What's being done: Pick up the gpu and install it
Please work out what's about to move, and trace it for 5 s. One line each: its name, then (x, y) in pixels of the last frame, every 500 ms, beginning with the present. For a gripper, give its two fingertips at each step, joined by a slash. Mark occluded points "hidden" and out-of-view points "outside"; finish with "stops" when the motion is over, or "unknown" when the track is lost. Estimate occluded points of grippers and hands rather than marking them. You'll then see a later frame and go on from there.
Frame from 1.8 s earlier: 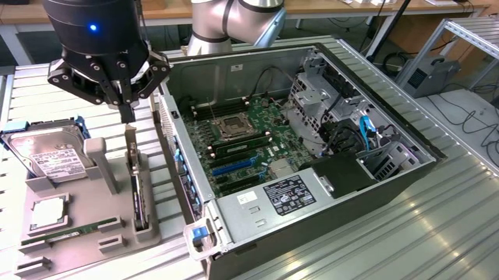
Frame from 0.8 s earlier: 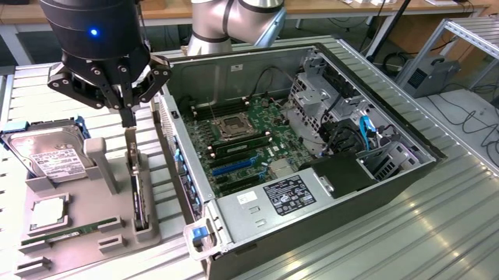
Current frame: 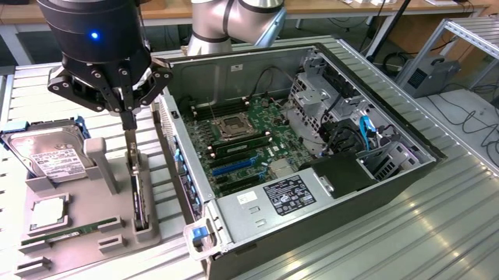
gripper: (132, 126)/(132, 126) (133, 128)/(132, 128) (133, 131)/(133, 131) (134, 134)/(134, 134) (135, 137)/(134, 137) (136, 140)/(135, 140) (136, 143)/(136, 143) stops

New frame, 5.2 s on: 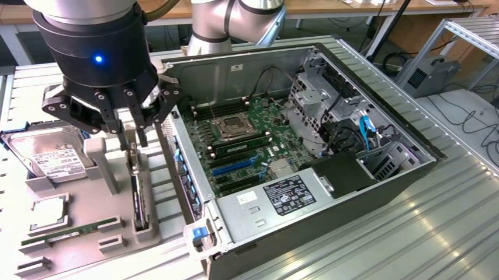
gripper: (141, 143)/(132, 145) (149, 141)/(123, 146) (149, 142)/(123, 147) (150, 143)/(123, 148) (150, 144)/(124, 149) (150, 145)/(124, 150) (150, 146)/(124, 151) (150, 146)/(125, 152) (151, 147)/(125, 152) stops

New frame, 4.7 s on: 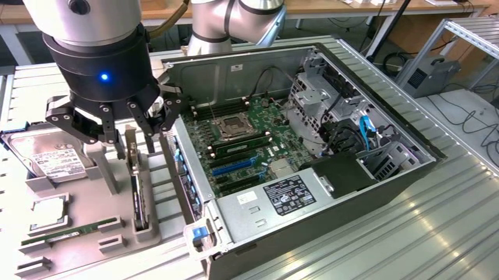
gripper: (151, 149)/(125, 154) (152, 152)/(127, 157) (153, 157)/(128, 162) (154, 161)/(130, 166) (154, 162)/(130, 167) (154, 163)/(130, 168) stops

